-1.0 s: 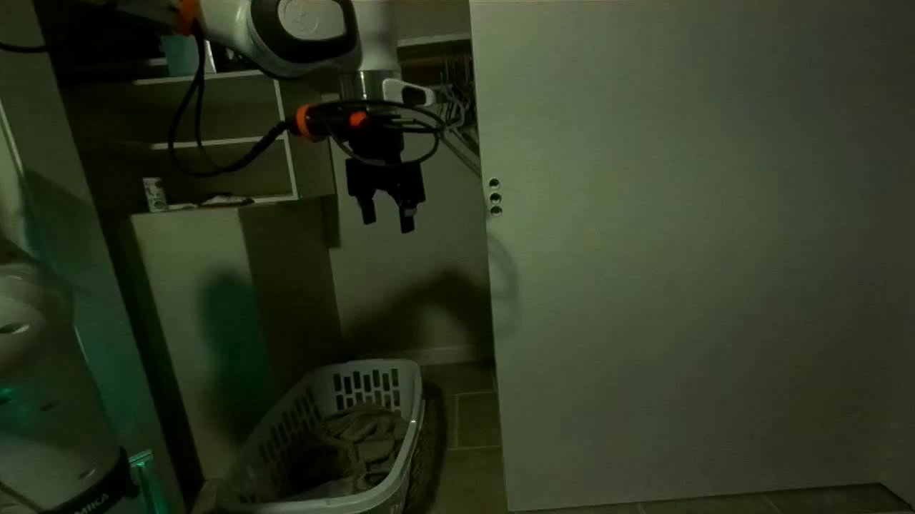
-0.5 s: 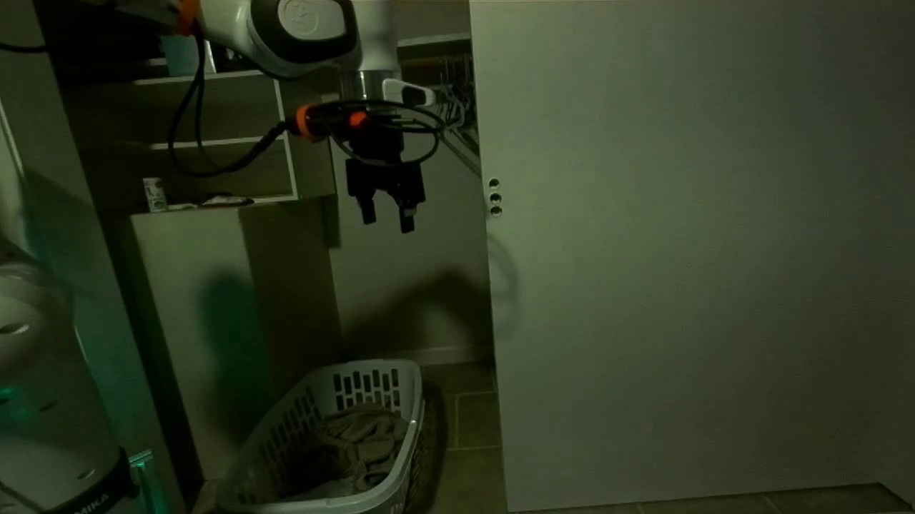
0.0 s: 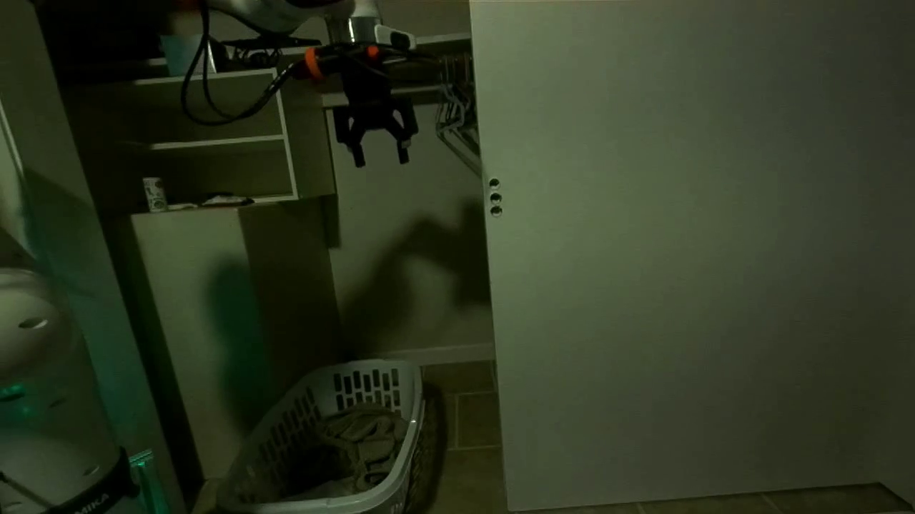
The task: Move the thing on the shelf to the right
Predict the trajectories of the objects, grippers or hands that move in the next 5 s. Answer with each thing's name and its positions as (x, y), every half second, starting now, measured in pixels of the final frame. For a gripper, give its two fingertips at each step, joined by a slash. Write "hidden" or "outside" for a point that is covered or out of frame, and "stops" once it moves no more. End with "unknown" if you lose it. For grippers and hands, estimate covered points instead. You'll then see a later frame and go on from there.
gripper: (403, 162)/(363, 166) (405, 159)/(364, 163) (353, 169)/(310, 168) (265, 188)/(218, 186) (265, 189)/(218, 188) (252, 186)/(210, 192) (250, 182)/(214, 189) (243, 183)/(206, 190) (233, 180)/(198, 187) (235, 181)/(200, 187) (237, 187)/(201, 190)

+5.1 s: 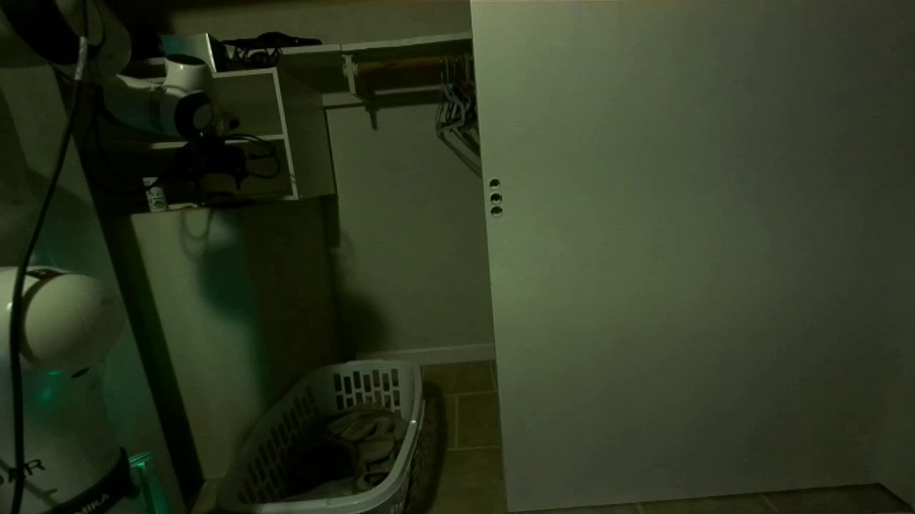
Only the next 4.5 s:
small dark flat object: (226, 200) (228, 199) (231, 197) (236, 192) (249, 185) (264, 183) (274, 188) stops
gripper: (238, 188)/(202, 190) (249, 198)/(215, 200) (246, 200)/(224, 202) (241, 190)/(237, 190) (253, 179)/(252, 179) (266, 177)/(266, 177) (276, 181)/(275, 181) (277, 187)/(268, 185) (287, 185)/(264, 183) (266, 176)/(237, 180)

